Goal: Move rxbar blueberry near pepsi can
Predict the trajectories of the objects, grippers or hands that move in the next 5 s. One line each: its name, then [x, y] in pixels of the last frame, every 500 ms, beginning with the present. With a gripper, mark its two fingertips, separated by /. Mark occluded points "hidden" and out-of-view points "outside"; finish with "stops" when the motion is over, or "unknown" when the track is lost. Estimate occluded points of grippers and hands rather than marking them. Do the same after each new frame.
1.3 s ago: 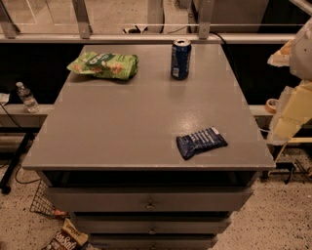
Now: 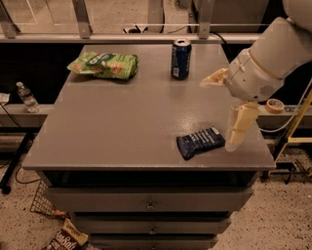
dark blue rxbar: [201, 143] [201, 143] [201, 143] [201, 143] [204, 145] [209, 143] [213, 128] [217, 113] [219, 94] [220, 74] [214, 73]
robot gripper: [201, 84]/[230, 148] [195, 99]/[224, 156] [189, 114]/[218, 165] [190, 126]/[210, 159] [194, 133]/[208, 156] [199, 131]/[210, 150] [205, 116]/[214, 135] [211, 101]/[218, 120] [212, 82]/[219, 101] [213, 63]/[220, 81] [208, 62]/[214, 80]

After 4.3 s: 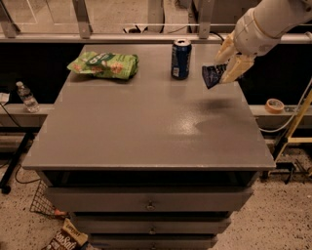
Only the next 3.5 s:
dark blue rxbar: [222, 75] [216, 74] [209, 74] [203, 75] [200, 76] [197, 80] stops
robot gripper: [215, 63]/[222, 82] [210, 62]/[216, 80] [203, 63]/[208, 80] [197, 64]/[203, 80] [195, 61]/[201, 80] [192, 51]/[201, 85] [192, 41]/[209, 94] [209, 33]/[224, 88]

